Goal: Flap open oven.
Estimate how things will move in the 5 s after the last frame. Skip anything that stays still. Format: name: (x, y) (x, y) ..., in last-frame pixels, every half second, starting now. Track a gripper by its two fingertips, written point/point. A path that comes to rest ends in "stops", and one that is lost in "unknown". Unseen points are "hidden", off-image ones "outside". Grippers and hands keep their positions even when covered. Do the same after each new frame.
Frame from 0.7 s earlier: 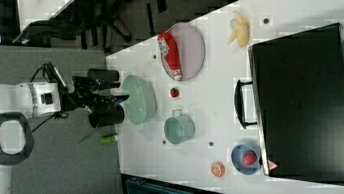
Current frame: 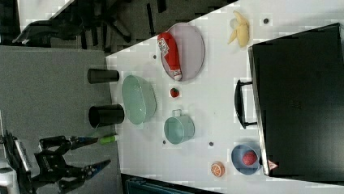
oven door with black handle: (255, 107) (255, 107) (255, 107) (255, 107) (255, 107) (255, 107) (255, 107) (253, 106) (247, 104) (242, 101) (243, 101)
robot gripper: (98, 140)/(110, 161) (128, 131)/(137, 146) (157, 123)/(165, 131) (187, 115)/(192, 118) (217, 111)/(223, 111) (241, 107)/(248, 105) (246, 105)/(252, 103) (245, 104)/(250, 103) (237, 106)/(241, 106) (229, 109)/(232, 109) (229, 106)/(232, 106)

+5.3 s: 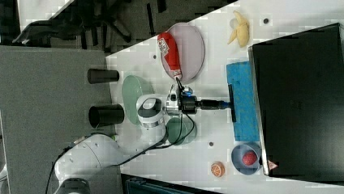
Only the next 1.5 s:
robot gripper: (230, 105)/(232, 105) (214, 97)/(216, 97) (182, 88)/(185, 90) (159, 81)/(162, 85)

